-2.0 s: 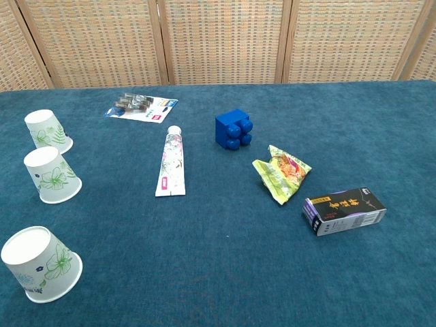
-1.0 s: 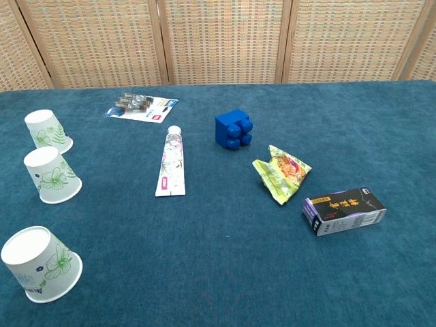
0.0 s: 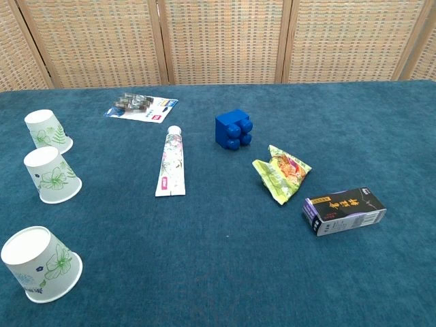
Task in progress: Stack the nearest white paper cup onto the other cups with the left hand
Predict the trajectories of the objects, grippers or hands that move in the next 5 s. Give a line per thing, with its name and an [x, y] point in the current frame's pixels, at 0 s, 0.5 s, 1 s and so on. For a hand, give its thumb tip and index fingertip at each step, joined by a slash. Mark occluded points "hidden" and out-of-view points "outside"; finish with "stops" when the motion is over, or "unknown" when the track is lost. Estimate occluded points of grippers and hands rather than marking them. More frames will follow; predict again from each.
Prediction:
white paper cup with fern print: [48, 132] [48, 132] [48, 132] [48, 132] [48, 132] [48, 133] [46, 133] [47, 132] [57, 134] [58, 138] [61, 145]
left robot hand: outside outside [9, 121]/[25, 84] [21, 133]/[35, 100] [29, 138]/[40, 109] [34, 139]/[42, 113] [32, 135]/[39, 112] [33, 131]/[40, 110] [42, 133]/[50, 111] [43, 137]/[51, 114] [46, 144]/[55, 120]

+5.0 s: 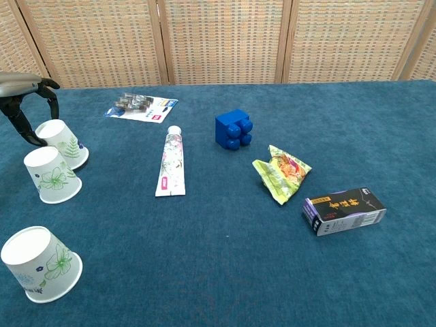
white paper cup with flower print: [42, 264] [42, 264] [42, 264] [42, 264] [42, 264] [42, 264] [42, 264] [42, 264] [44, 264] [45, 260] [42, 179]
left robot hand: [46, 144]/[55, 120] [44, 144]/[59, 116] [49, 134]/[68, 84] [59, 105]/[87, 42] [35, 170]/[92, 97] [9, 225]/[76, 155] [0, 251]/[68, 188] [0, 267]/[67, 206] [11, 271]/[57, 232] [18, 270]/[54, 233] [16, 190]/[44, 153]

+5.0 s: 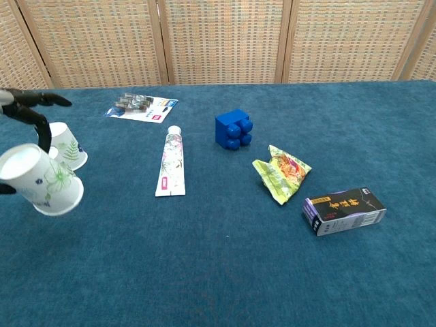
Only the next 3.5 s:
white paper cup with flower print: [42, 179] [27, 97] [27, 99] [31, 113] [36, 120] stops
left robot hand: [16, 190]/[44, 153] [5, 106]/[21, 70] [9, 103]/[21, 71] [16, 118]/[29, 86] [20, 123]/[35, 92] [22, 120]/[42, 87] [23, 111]/[47, 78] outside

